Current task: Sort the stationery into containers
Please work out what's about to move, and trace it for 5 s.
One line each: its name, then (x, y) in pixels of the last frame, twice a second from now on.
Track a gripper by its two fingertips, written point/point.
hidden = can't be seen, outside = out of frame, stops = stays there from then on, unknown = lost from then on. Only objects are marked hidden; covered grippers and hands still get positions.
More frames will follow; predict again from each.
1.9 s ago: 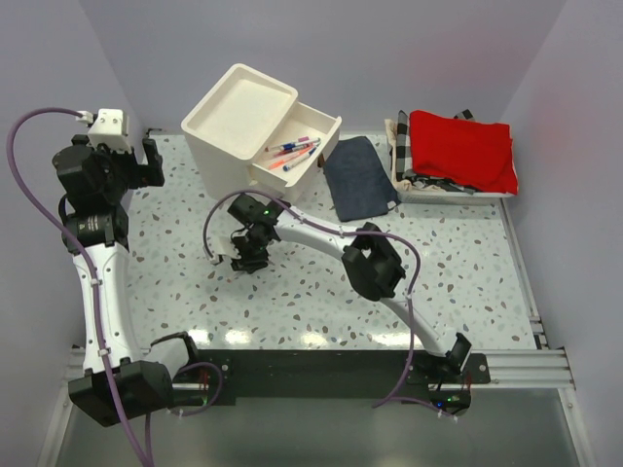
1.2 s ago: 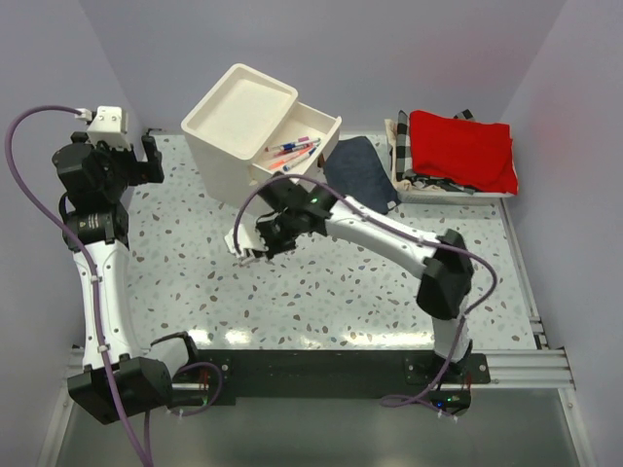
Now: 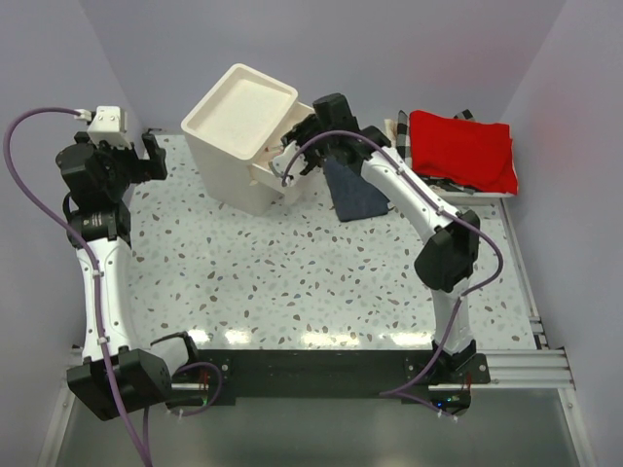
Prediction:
cream drawer with markers: (294, 150) (294, 150) (294, 150) (293, 150) (286, 148) (271, 144) (253, 136) (246, 132) (240, 129) stops
robot's left gripper: (122, 147)/(163, 149) (153, 136)/(153, 136) (160, 122)/(160, 122) (171, 134)/(171, 134) (172, 133)/(172, 133) (181, 133)/(181, 133) (189, 134)/(189, 134) (189, 137)/(189, 137) (155, 133)/(155, 133) (183, 178)/(183, 178) (208, 187)/(208, 187)
robot's right gripper: (304, 143)/(296, 127) (350, 123)/(350, 123) (343, 157)/(343, 157) (331, 147)/(331, 147) (322, 146)/(322, 146) (303, 143)/(303, 143) (284, 137)/(284, 137) (275, 135)/(275, 135) (319, 119)/(319, 119) (313, 132)/(314, 132) (304, 127)/(308, 125)

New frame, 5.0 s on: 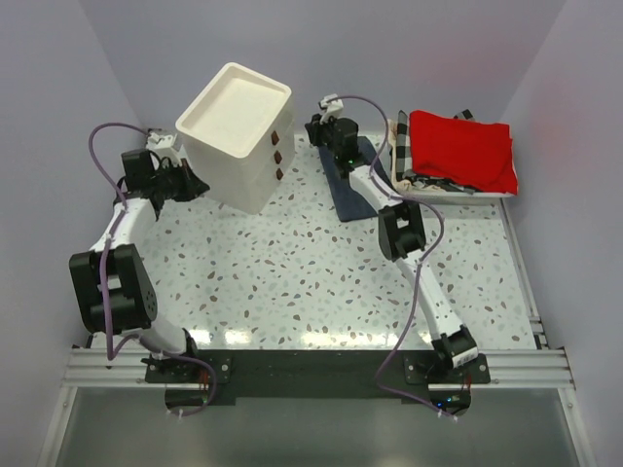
cream drawer cabinet: (237, 138) (234, 139) (231, 139) (226, 135) (224, 132) (222, 130) (219, 128) (217, 123) (235, 119) (240, 119) (242, 120)
cream drawer with markers: (240, 129) (237, 130) (233, 131) (228, 128) (225, 124) (222, 122) (219, 119) (215, 113) (234, 109) (239, 109) (241, 109)
robot's left gripper: (208, 186)/(208, 186) (203, 182)/(203, 182) (184, 172)/(184, 172) (180, 161)/(180, 161) (180, 162)/(180, 162) (182, 167)/(182, 167) (169, 150)/(169, 150) (160, 127)/(160, 127) (185, 124)/(187, 124) (193, 124)/(196, 124) (178, 126)/(201, 124)
robot's right gripper: (304, 125)/(309, 124) (291, 138)/(296, 136) (287, 146)/(289, 145) (264, 161)/(266, 160) (288, 118)/(304, 113) (282, 141)/(300, 136) (279, 140)/(296, 135) (280, 139)/(296, 134) (287, 136)/(303, 131) (291, 142)/(302, 138) (292, 147)/(301, 144)

